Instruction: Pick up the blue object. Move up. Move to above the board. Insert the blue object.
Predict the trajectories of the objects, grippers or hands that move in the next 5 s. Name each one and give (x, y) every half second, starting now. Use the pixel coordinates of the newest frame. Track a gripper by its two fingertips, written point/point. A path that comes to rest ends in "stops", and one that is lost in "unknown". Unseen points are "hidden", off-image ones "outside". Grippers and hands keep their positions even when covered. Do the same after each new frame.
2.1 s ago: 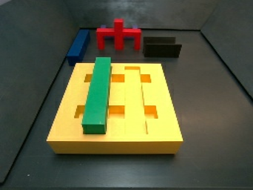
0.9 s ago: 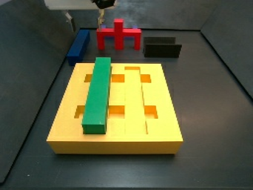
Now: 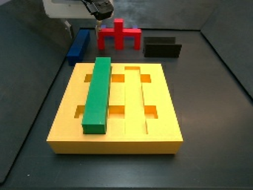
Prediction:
robot gripper: (72, 39)/(98, 39) (72, 43)/(97, 43) (72, 45)/(97, 46) (71, 46)/(96, 47) (71, 48)/(93, 49) (76, 48)/(89, 48) (77, 48)/(90, 48) (76, 47)/(90, 48) outside outside outside

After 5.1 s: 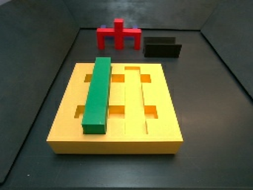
blue rectangular bar: hidden hidden hidden hidden (128, 25) (137, 58) (137, 79) (137, 92) (140, 95) (141, 96) (138, 97)
robot gripper: outside outside outside outside (112, 18)/(145, 19) (122, 53)/(150, 53) (123, 73)/(148, 73) (124, 86)/(148, 87) (127, 90)/(150, 90) (128, 90)/(150, 91) (125, 91)/(147, 92)

